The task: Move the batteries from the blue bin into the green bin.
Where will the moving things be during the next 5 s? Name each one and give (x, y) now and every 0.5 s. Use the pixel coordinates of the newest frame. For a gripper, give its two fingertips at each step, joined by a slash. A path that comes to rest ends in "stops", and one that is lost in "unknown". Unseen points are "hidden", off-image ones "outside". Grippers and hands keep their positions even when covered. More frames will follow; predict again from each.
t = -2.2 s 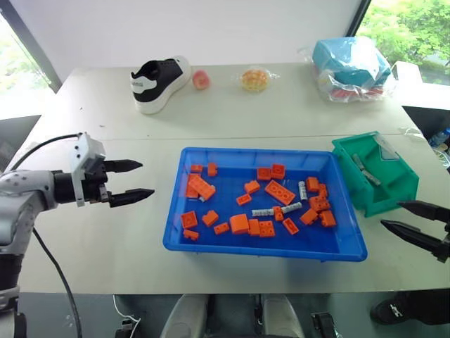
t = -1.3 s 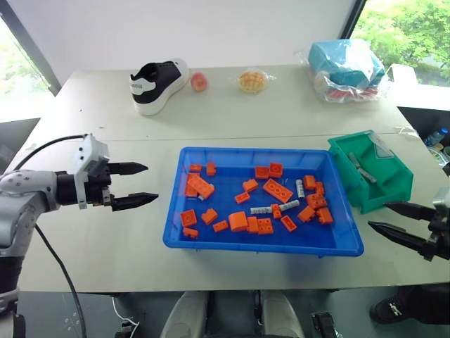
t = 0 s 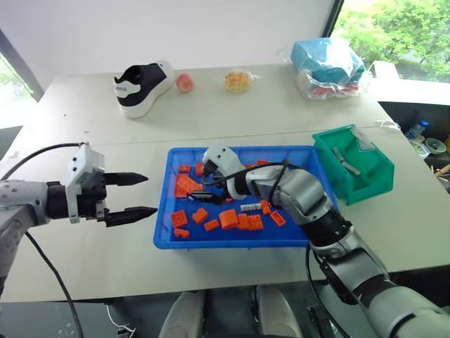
white battery: (189, 192) (192, 188) (207, 181) (274, 170) (346, 162) hidden hidden (350, 170) hidden (348, 169) hidden
white battery: (251, 207) (249, 207) (249, 206) (249, 206) (248, 206) (249, 206) (250, 207) (259, 191) (309, 158) (364, 145) hidden
long orange brick: (189, 185) (187, 183) (188, 180) (194, 179) stops
left gripper: (148, 179)/(158, 209) (148, 173)/(159, 204) (149, 169)/(160, 200) (158, 166)/(168, 197) (171, 163)/(180, 193) (175, 169)/(183, 201) (178, 175)/(186, 208) (184, 175)/(190, 210) (193, 171)/(198, 207) (200, 170)/(204, 206) (203, 173)/(206, 210)
right gripper: (202, 171)/(187, 195) (197, 177)/(188, 193) (206, 179)/(200, 187) (273, 168)/(266, 172) (349, 143)/(337, 147) (296, 155)/(285, 176) (254, 187)/(252, 209) (259, 187)/(257, 198) (309, 157)/(305, 163) (345, 152)/(339, 163) (295, 171)/(293, 195)

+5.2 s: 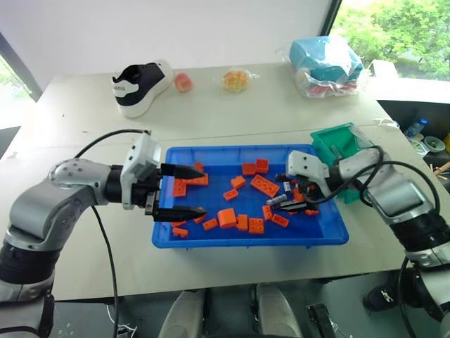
white battery: (276, 200) (283, 214) (291, 232) (294, 239) (295, 243) (294, 244) (295, 246) (294, 247) (294, 233) (292, 224) (332, 183)
white battery: (286, 183) (287, 183) (287, 183) (287, 183) (289, 186) hidden hidden (289, 189) (290, 190) (292, 191) (294, 192)
blue plastic bin: (250, 196) (251, 196) (251, 196) (251, 196) (252, 199) (251, 201) (252, 201) (251, 203) (252, 203) stops
long hollow orange brick: (265, 186) (263, 187) (260, 189) (258, 189) (260, 193) (260, 195) (261, 195) (260, 196) (262, 196) stops
small orange brick: (280, 220) (277, 224) (272, 228) (270, 230) (270, 234) (270, 237) (271, 237) (270, 238) (271, 239) stops
left gripper: (205, 175)/(207, 212) (205, 173)/(208, 211) (207, 171)/(210, 208) (209, 177)/(209, 217) (209, 184)/(209, 226) (209, 182)/(210, 224) (211, 179)/(213, 222) (211, 180)/(212, 223) (212, 179)/(213, 222) (214, 179)/(215, 221) (215, 174)/(216, 215)
right gripper: (275, 179)/(274, 208) (276, 182)/(274, 208) (278, 182)/(275, 205) (284, 201)/(287, 223) (285, 222)/(295, 242) (280, 221)/(289, 242) (284, 218)/(294, 239) (282, 226)/(294, 246) (285, 224)/(294, 246) (288, 221)/(290, 234) (332, 180)/(327, 186)

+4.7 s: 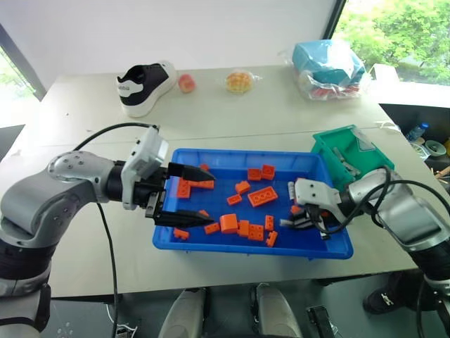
white battery: (291, 223) (359, 156) (352, 160) hidden (355, 163) stops
white battery: (292, 191) (295, 192) (296, 192) (297, 193) (296, 192) (289, 191) (285, 192) (285, 195) (281, 198) (280, 199) (316, 177)
long hollow orange brick: (262, 196) (266, 197) (266, 197) (268, 198) (266, 197) (267, 195) (271, 199) (275, 206) (272, 209) (267, 210) (266, 210)
small orange brick: (271, 239) (275, 240) (275, 240) (276, 241) (275, 240) (274, 240) (275, 241) (277, 243) stops
left gripper: (216, 179)/(215, 221) (214, 170)/(216, 211) (217, 168)/(219, 207) (215, 170)/(217, 209) (216, 169)/(218, 208) (217, 167)/(220, 207) (219, 166)/(221, 205) (220, 164)/(222, 204) stops
right gripper: (289, 220)/(288, 226) (360, 154)/(354, 159) (348, 152)/(332, 159) (308, 169)/(286, 186) (301, 175)/(283, 192) (291, 174)/(279, 192) (291, 176)/(280, 194) (296, 178)/(279, 195) (296, 187)/(280, 204) (288, 193)/(273, 205) (319, 173)/(308, 180)

